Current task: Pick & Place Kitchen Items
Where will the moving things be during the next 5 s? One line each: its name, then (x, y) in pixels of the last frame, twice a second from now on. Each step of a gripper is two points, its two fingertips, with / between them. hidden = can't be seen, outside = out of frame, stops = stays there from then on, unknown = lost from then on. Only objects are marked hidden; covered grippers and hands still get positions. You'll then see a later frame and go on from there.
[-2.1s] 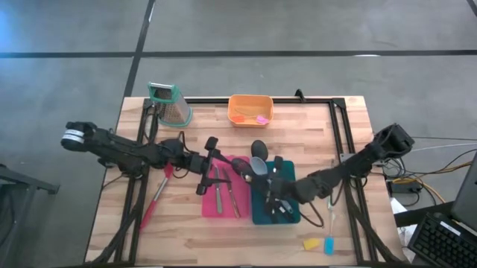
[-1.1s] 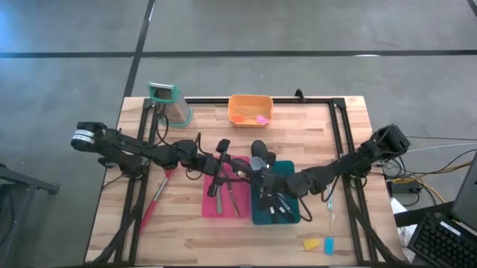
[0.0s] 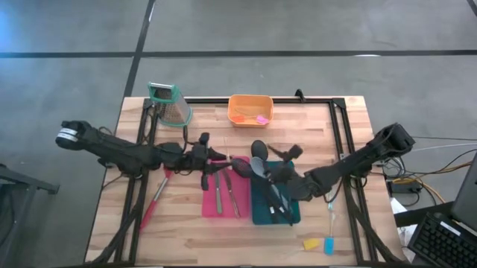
yellow-handled knife: (227, 156) (225, 154) (228, 171) (227, 180) (226, 188) (224, 192) stops
robot's left gripper: (232, 159)/(232, 163) (228, 159)/(229, 162) (229, 181)/(231, 183) (222, 190)/(224, 192) (216, 196)/(221, 200) (217, 194)/(224, 202) (209, 159)/(216, 171) (197, 151)/(207, 161) (192, 141)/(203, 151) (188, 135)/(200, 144) (204, 149)/(211, 162)
robot's right gripper: (259, 153)/(266, 146) (283, 133)/(287, 129) (307, 110)/(309, 108) (304, 113)/(305, 112) (302, 114)/(302, 114) (301, 115)/(303, 113) (287, 135)/(290, 131) (285, 187)/(285, 185) (305, 203)/(305, 203) (321, 232)/(322, 231) (330, 248)/(339, 243)

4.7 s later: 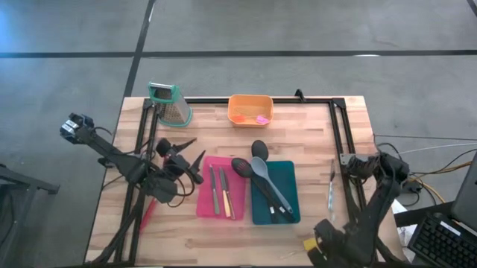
blue silicone brush: (330, 234) (330, 234) (330, 234) (330, 233) (327, 233) (324, 232) (318, 215) (300, 185) hidden (259, 115) (253, 114)
robot's left gripper: (194, 139)/(204, 149) (219, 197)/(214, 211) (206, 174)/(205, 189) (190, 163)/(191, 178) stops
robot's right gripper: (327, 245)/(331, 242) (329, 248)/(340, 242) (325, 253)/(335, 247) (324, 250)/(334, 244) (325, 248)/(331, 245) (329, 244)/(329, 243) (328, 230)/(329, 230) (307, 194)/(308, 194) (283, 145)/(283, 145) (267, 113)/(267, 113) (259, 110)/(259, 110)

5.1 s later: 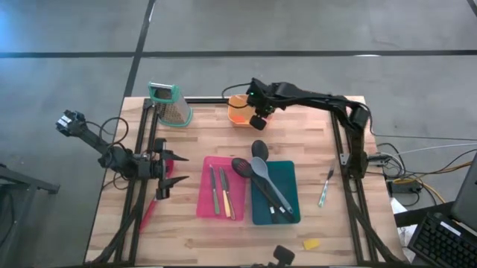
robot's right gripper: (259, 112)/(259, 111) (260, 118)/(261, 117) (261, 122)/(261, 122) (259, 123)/(261, 120) (258, 119)/(262, 112) (259, 108)/(263, 101) (271, 110)/(274, 106) (287, 142)/(287, 141) (316, 171)/(316, 171) (338, 190)/(340, 189) (325, 194)/(335, 191)

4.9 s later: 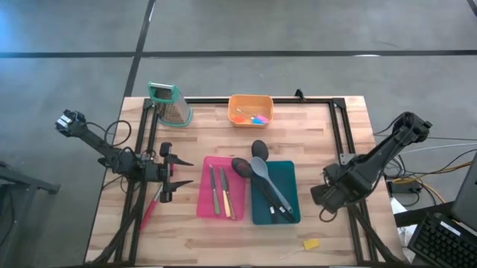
light-blue-handled knife: (326, 184) hidden (323, 183) (320, 180) (318, 175) (308, 165) (294, 155) (279, 156) (259, 157) (243, 161) (238, 165)
robot's left gripper: (194, 165)/(193, 181) (194, 165)/(193, 181) (194, 165)/(193, 181) (194, 166)/(194, 181) (194, 166)/(194, 181) (194, 165)/(193, 181) (194, 165)/(193, 181) (198, 161)/(198, 176) (217, 161)/(216, 176) (242, 159)/(243, 174) (245, 164)/(246, 179)
robot's right gripper: (327, 193)/(335, 191) (321, 195)/(331, 193) (319, 196)/(327, 194) (326, 193)/(326, 193) (326, 189)/(327, 189) (313, 180)/(313, 180) (300, 173)/(300, 173) (283, 166)/(284, 165) (263, 163)/(264, 163) (252, 167)/(252, 166) (247, 174)/(247, 174)

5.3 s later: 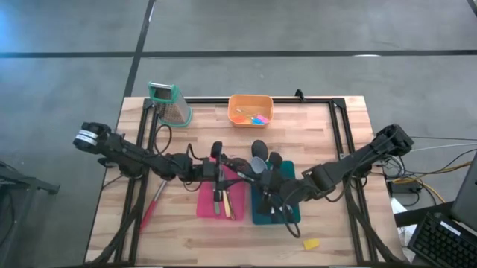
light-blue-handled knife: (236, 167) (229, 165) (223, 162) (221, 168) (221, 177) (221, 186) (220, 191) stops
robot's left gripper: (245, 164)/(246, 178) (245, 170)/(245, 173) (227, 165)/(228, 167) (222, 176)/(223, 177) (219, 180)/(220, 180) (221, 192)/(222, 192) (219, 195)/(223, 199) (184, 187)/(189, 192) (156, 181)/(163, 186) (147, 185)/(153, 191) (152, 192)/(157, 198)
robot's right gripper: (246, 178)/(246, 177) (244, 173)/(245, 171) (251, 171)/(254, 164) (281, 147)/(285, 142) (285, 145)/(286, 143) (284, 147)/(285, 145) stops

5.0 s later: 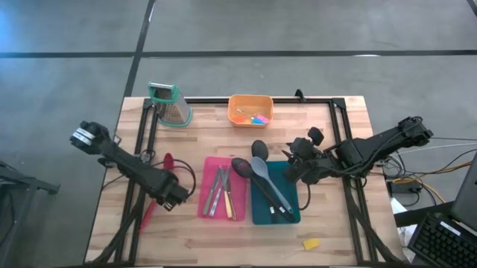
red serving spoon: (157, 193) (159, 193) (162, 194) (176, 175) (189, 160) (203, 184) (217, 168) (241, 177) (242, 177) stops
robot's left gripper: (152, 192)/(157, 198) (151, 195)/(156, 201) (157, 199)/(159, 201) (171, 184)/(173, 185) (186, 167)/(187, 170) (219, 185)/(218, 188) (232, 175)/(232, 179) (250, 184)/(250, 188) (254, 185)/(253, 188) stops
robot's right gripper: (283, 150)/(287, 145) (283, 151)/(287, 145) (283, 150)/(287, 146) (284, 149)/(286, 147) (283, 155)/(284, 153) (280, 184)/(282, 179) (279, 195)/(279, 190) (270, 200)/(272, 190) (264, 192)/(267, 179) (258, 193)/(259, 182) (246, 190)/(247, 184)

